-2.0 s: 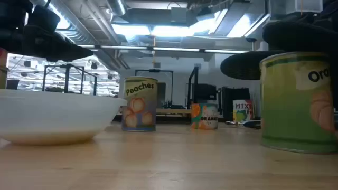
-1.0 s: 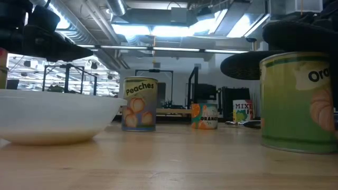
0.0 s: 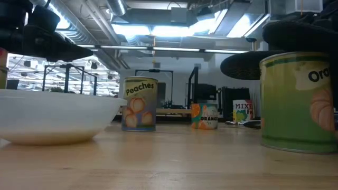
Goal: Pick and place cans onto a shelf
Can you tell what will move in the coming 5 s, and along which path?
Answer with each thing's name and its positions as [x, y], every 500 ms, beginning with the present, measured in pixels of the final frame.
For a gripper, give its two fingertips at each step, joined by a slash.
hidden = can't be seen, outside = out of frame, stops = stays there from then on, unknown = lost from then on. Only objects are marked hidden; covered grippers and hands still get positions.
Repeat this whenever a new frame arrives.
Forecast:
robot's left gripper: [93, 54]/[91, 53] [94, 41]/[92, 38] [95, 34]/[92, 26] [104, 16]/[101, 7] [144, 13]/[144, 5] [160, 38]/[161, 30] [159, 68]/[159, 61] [147, 82]/[147, 78] [138, 89]/[137, 86] [137, 91]/[136, 89] [137, 90]/[137, 90]

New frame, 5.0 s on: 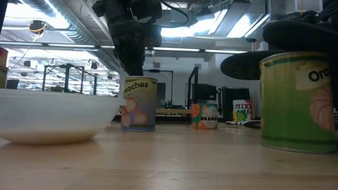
peaches can: [139, 104] [145, 97] [171, 58] [175, 45] [173, 63] [171, 84] [171, 91] [172, 92] [173, 94] [172, 94] [170, 95]
robot's left gripper: [137, 90]/[137, 90] [149, 77]/[149, 77] [170, 43]/[170, 43] [171, 32]/[171, 32] [168, 45]/[168, 45] [167, 73]/[167, 73] [168, 79]/[168, 79] [169, 79]/[169, 79] [171, 81]/[171, 81] stops

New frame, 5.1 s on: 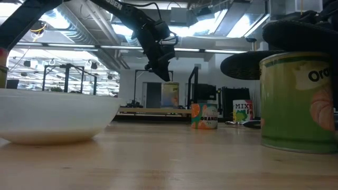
robot's left gripper: [169, 81]/[169, 81] [170, 80]/[172, 80] [171, 81]/[174, 81] [170, 84]/[173, 83] [171, 87]/[173, 87] [172, 86]/[174, 86] [180, 77]/[182, 77] [181, 77]/[183, 77] [177, 85]/[179, 86] stops

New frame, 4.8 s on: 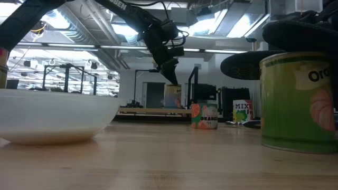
robot's left gripper: [177, 85]/[177, 86] [177, 84]/[177, 84] [174, 85]/[174, 85] [175, 85]/[175, 86] [176, 85]/[176, 85] [178, 78]/[178, 79] [182, 76]/[182, 77] [186, 78]/[187, 79] [183, 82]/[185, 83] [181, 85]/[183, 86] [180, 86]/[180, 86]

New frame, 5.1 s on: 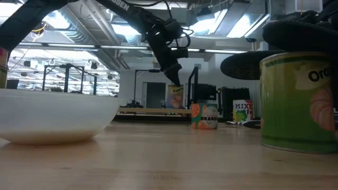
robot's left gripper: [179, 86]/[179, 86] [181, 83]/[181, 83] [178, 84]/[178, 84] [178, 84]/[178, 84] [184, 74]/[184, 74] [177, 52]/[176, 51] [159, 27]/[158, 24] [148, 42]/[147, 40] [150, 38]/[150, 36] stops
robot's right gripper: [264, 59]/[263, 60] [264, 59]/[263, 60] [264, 59]/[263, 60] [264, 59]/[263, 60] [264, 59]/[263, 60] [265, 46]/[261, 54] [293, 5]/[282, 21] [315, 15]/[303, 39] outside/[336, 66] outside outside

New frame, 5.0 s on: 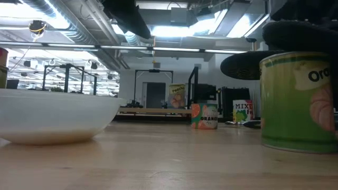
green oranges can: [298, 102] [298, 102] [298, 102] [291, 103] [260, 105] [252, 106] stops
robot's right gripper: outside outside outside outside [337, 9]/[337, 10] outside [306, 15]/[306, 15] [305, 35]/[305, 35] [319, 73]/[319, 73] [327, 83]/[328, 83] [329, 83]/[331, 84]

